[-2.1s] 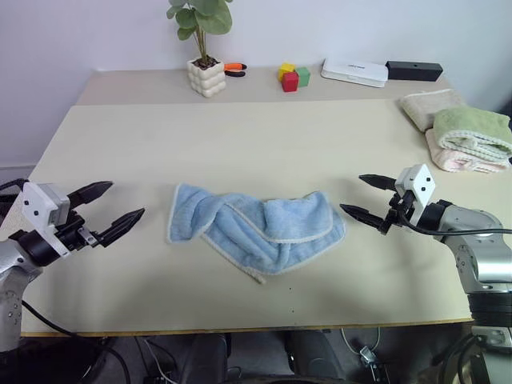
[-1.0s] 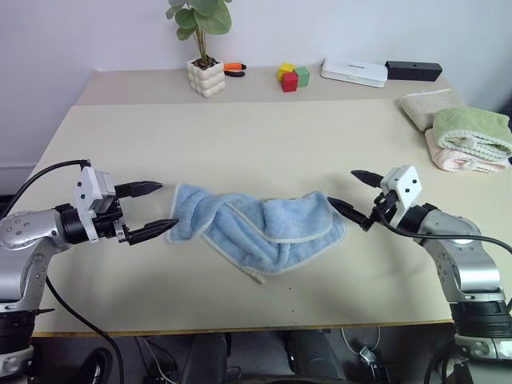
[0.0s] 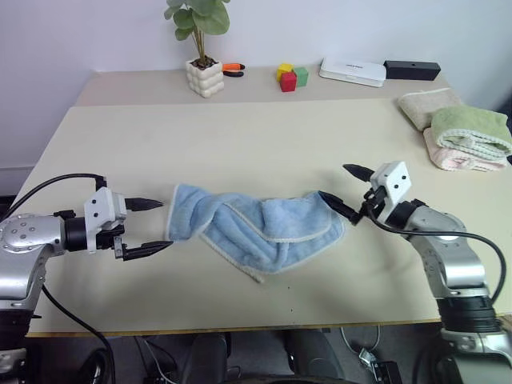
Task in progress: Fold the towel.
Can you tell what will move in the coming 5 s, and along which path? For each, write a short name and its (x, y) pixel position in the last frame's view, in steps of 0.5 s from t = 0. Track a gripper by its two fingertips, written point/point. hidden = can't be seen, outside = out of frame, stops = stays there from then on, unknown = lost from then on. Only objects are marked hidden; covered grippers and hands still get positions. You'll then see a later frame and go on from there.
light blue towel: (256, 228) (256, 228) (256, 228) (257, 226) (253, 217) (252, 215) (252, 217) stops
left gripper: (164, 204)/(174, 242) (183, 216)/(187, 254) (188, 214)/(191, 246) (187, 218)/(189, 225) (180, 192)/(182, 196) (179, 185)/(182, 188) (181, 191)/(185, 194) (182, 195)/(186, 198) (183, 198)/(186, 202) stops
right gripper: (342, 166)/(318, 190) (318, 160)/(293, 187) (319, 161)/(293, 188) (322, 167)/(297, 194) (335, 184)/(317, 218) (333, 201)/(324, 239) (323, 212)/(318, 250) (318, 206)/(313, 245) (314, 200)/(307, 239) (309, 206)/(304, 245) (309, 213)/(306, 235)

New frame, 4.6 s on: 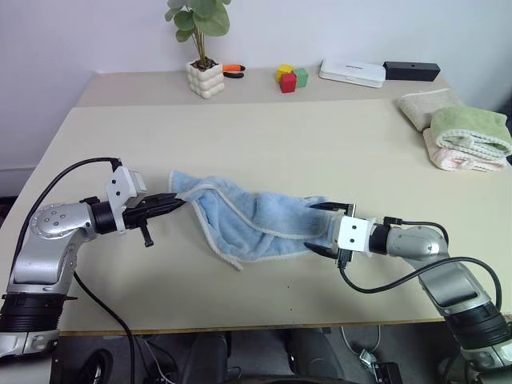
light blue towel: (253, 219) (253, 219) (252, 220) (250, 221) (250, 221) (250, 221) (249, 209) (248, 189) (245, 97) (244, 86) (247, 120)
left gripper: (183, 198)/(186, 202) (183, 199)/(186, 202) (179, 198)/(187, 212) (168, 189)/(186, 215) (167, 182)/(184, 201) (178, 192)/(189, 204) (179, 178)/(183, 179) (173, 144)/(176, 146) (152, 68)/(155, 70) (147, 54)/(150, 56) (154, 98)/(158, 100)
right gripper: (309, 206)/(304, 244) (309, 215)/(307, 232) (311, 210)/(309, 215) (311, 196)/(309, 201) (311, 198)/(308, 203) (311, 198)/(309, 204) (317, 177)/(315, 182) (328, 141)/(326, 145) (346, 72)/(344, 76) (351, 57)/(348, 62) (355, 100)/(352, 105)

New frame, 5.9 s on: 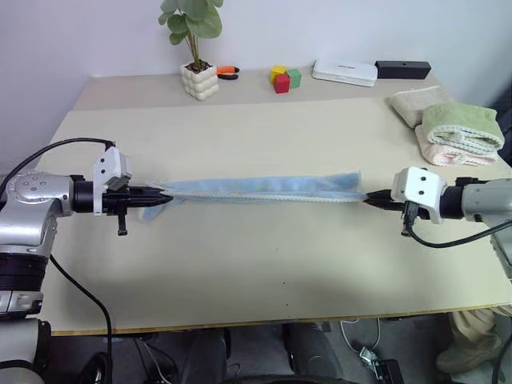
light blue towel: (253, 190) (247, 138) (239, 109) (251, 164) (252, 172) (256, 193) (257, 194) (258, 188) stops
left gripper: (170, 196)/(174, 198) (154, 118)/(158, 120) (145, 91)/(148, 95) (163, 180)/(168, 185) (163, 183)/(167, 188) (169, 206)/(173, 210) (170, 198)/(175, 202) (170, 166)/(174, 170) (172, 166)/(177, 171) (178, 166)/(182, 170) (182, 165)/(186, 169)
right gripper: (366, 195)/(362, 201) (362, 122)/(360, 126) (359, 93)/(357, 97) (360, 171)/(358, 177) (363, 177)/(360, 183) (372, 205)/(370, 211) (371, 199)/(369, 206) (353, 168)/(350, 174) (353, 166)/(350, 172) (346, 162)/(343, 167) (340, 158)/(338, 163)

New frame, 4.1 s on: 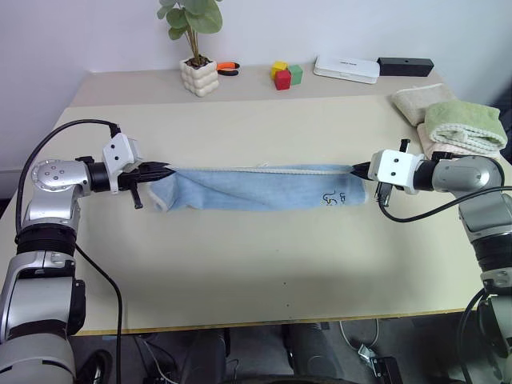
left gripper: (172, 166)/(177, 171) (179, 165)/(183, 170) (182, 164)/(186, 168) (174, 148)/(191, 170) (170, 143)/(190, 170) (168, 145)/(181, 162) (167, 147)/(171, 152) (172, 113)/(188, 121) (197, 114)/(213, 120) (220, 150)/(224, 151) (185, 166)/(189, 166)
right gripper: (353, 166)/(350, 172) (344, 160)/(342, 166) (341, 159)/(339, 165) (342, 154)/(336, 177) (344, 150)/(335, 181) (345, 147)/(334, 180) (345, 145)/(333, 178) (343, 132)/(325, 164) (325, 133)/(311, 151) (306, 150)/(302, 152) (329, 165)/(324, 166)

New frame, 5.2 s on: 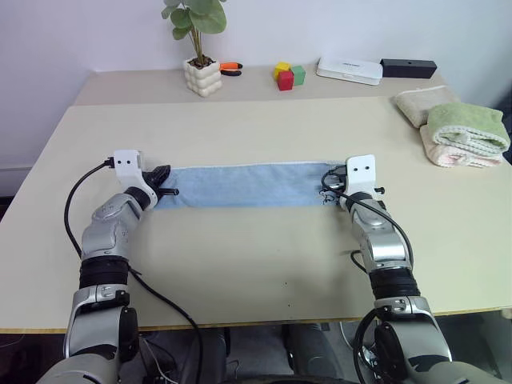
light blue towel: (256, 186) (255, 186) (254, 186) (254, 186) (254, 186) (253, 186) (251, 186) (250, 186) (262, 185) (279, 184) (268, 184)
left gripper: (166, 166)/(170, 166) (155, 160)/(180, 162) (162, 143)/(188, 153) (175, 133)/(196, 149) (185, 143)/(197, 165) (187, 149)/(197, 174) (188, 152)/(198, 179) (189, 156)/(199, 184) (188, 155)/(198, 182) stops
right gripper: (340, 166)/(335, 167) (365, 156)/(335, 158) (385, 170)/(347, 171) (380, 184)/(351, 175) (353, 203)/(340, 189) (346, 203)/(337, 188) (345, 198)/(336, 181) (344, 193)/(335, 175) (357, 189)/(352, 178) (375, 186)/(372, 183) (329, 177)/(325, 179)

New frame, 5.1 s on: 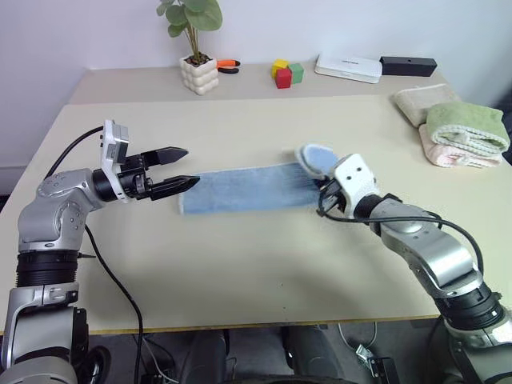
left gripper: (189, 152)/(200, 178) (188, 152)/(200, 178) (188, 152)/(200, 178) (189, 153)/(201, 180) (190, 153)/(202, 179) (190, 156)/(203, 183) (190, 158)/(203, 183) (190, 158)/(203, 182) (190, 158)/(203, 182) (188, 163)/(205, 177) (187, 169)/(206, 171)
right gripper: (318, 175)/(315, 178) (288, 186)/(284, 190) (287, 186)/(283, 190) (280, 175)/(257, 206) (283, 146)/(273, 150) (292, 162)/(285, 165) (297, 171)/(292, 174) (306, 167)/(274, 178) (306, 167)/(274, 178) (305, 152)/(275, 167) (303, 137)/(277, 157)

